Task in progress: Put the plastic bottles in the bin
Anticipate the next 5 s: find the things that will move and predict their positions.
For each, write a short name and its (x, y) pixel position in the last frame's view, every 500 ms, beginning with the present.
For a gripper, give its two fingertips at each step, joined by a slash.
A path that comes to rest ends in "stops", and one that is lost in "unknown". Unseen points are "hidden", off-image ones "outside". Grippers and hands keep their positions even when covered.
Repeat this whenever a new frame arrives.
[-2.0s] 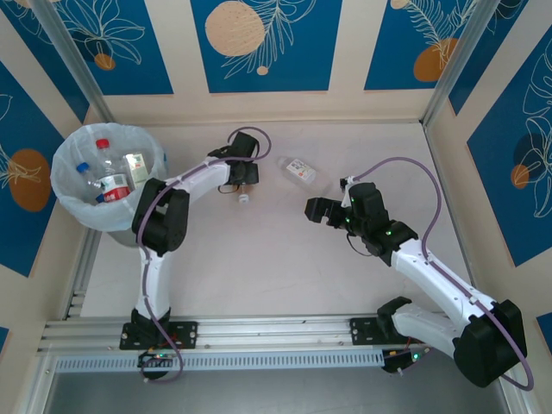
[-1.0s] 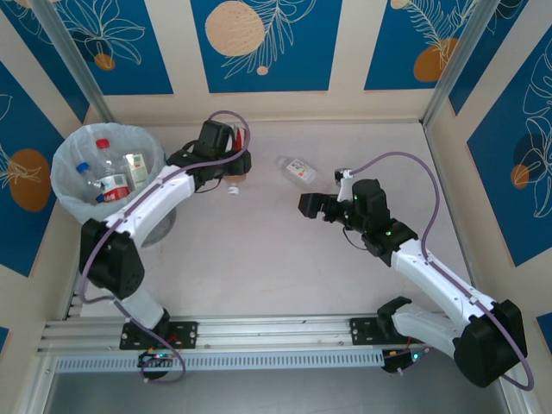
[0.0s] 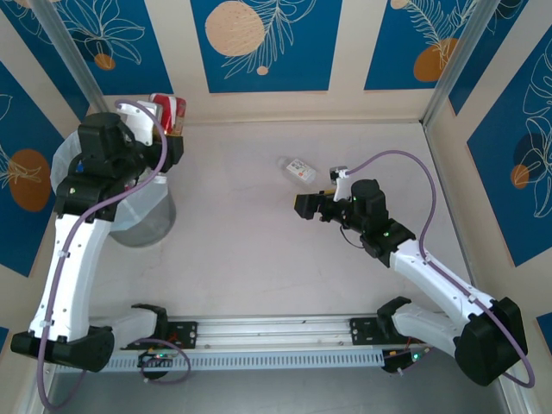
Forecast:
amber bottle with red label: (165, 136) (126, 138) (100, 144) (85, 163) (78, 176) (79, 180) stops
robot's left gripper: (158, 133)/(179, 138) (122, 131)/(143, 137) (95, 139)/(116, 143) (66, 163)/(92, 159) (65, 171)/(98, 162) (63, 159)/(103, 147) (86, 151)/(126, 141) (137, 143)/(173, 138) (156, 154)/(188, 150) (158, 154)/(188, 150) (162, 158)/(191, 153)
robot's right gripper: (296, 197)/(320, 193) (295, 197)/(319, 194) (293, 199)/(317, 195) (292, 200)/(316, 197) (291, 199)/(315, 197) (289, 194)/(313, 192) (292, 187)/(318, 180) (309, 173)/(333, 162) (313, 187)/(332, 175) (311, 195)/(327, 181) (313, 195)/(326, 184)

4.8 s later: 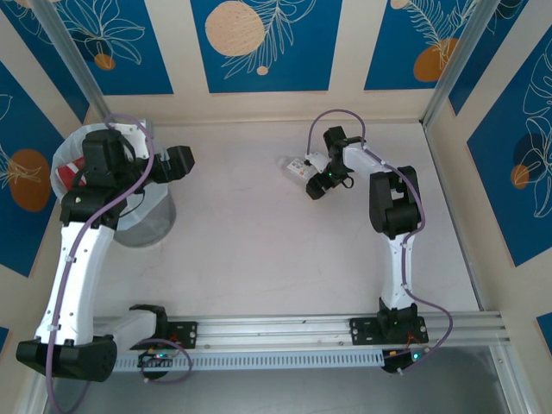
clear bottle with white label: (304, 174) (305, 175) (306, 176) (298, 179) (276, 175) (269, 171) (265, 168) (267, 167) (267, 168) (236, 156) (185, 138)
robot's left gripper: (161, 158)/(190, 153) (163, 159)/(192, 153) (173, 159)/(199, 153) (193, 165)/(217, 157) (224, 163)/(245, 159) (247, 164)/(270, 160) (261, 165)/(276, 164) (264, 162)/(275, 162) (266, 161)/(276, 162) (240, 153)/(252, 155) (185, 116)/(200, 121)
robot's right gripper: (313, 195)/(327, 184) (312, 194)/(325, 185) (312, 200)/(326, 192) (299, 206)/(316, 198) (276, 204)/(294, 195) (265, 201)/(282, 191) (260, 200)/(279, 190) (260, 198)/(278, 190) (256, 201)/(281, 187) (296, 180)/(324, 179) (301, 186)/(329, 189)

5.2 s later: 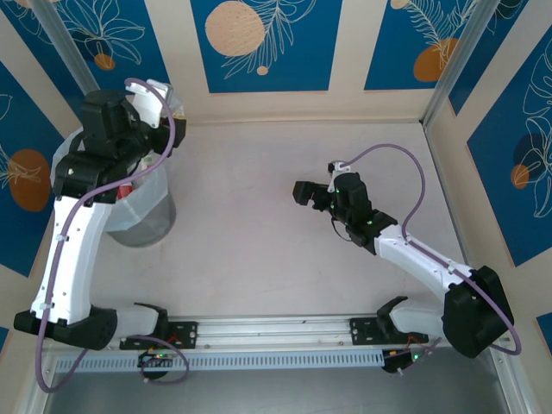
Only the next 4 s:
amber bottle with red label: hidden (80, 182) (80, 182) hidden (80, 182) (80, 182) (78, 182) (70, 180) (66, 179)
clear bottle with white label: (164, 130) (124, 145) (120, 160) (120, 169) (119, 171) (118, 172) (117, 171) (110, 170) (105, 169)
bin with plastic liner: (114, 183) (114, 183) (114, 183) (114, 183) (114, 183) (114, 183) (112, 183) (104, 181) (98, 180)
robot's left gripper: (162, 113)/(180, 119) (104, 133)/(123, 140) (100, 148)/(121, 157) (91, 139)/(131, 151) (113, 131)/(154, 131) (183, 148)/(216, 158) (183, 188)/(213, 198) (176, 202)/(204, 209) (168, 201)/(197, 203)
robot's right gripper: (299, 184)/(327, 187) (297, 186)/(324, 189) (295, 186)/(322, 189) (295, 186)/(322, 189) (296, 187)/(323, 190) (317, 177)/(346, 182) (362, 197)/(391, 207) (365, 196)/(394, 203) (351, 194)/(379, 195)

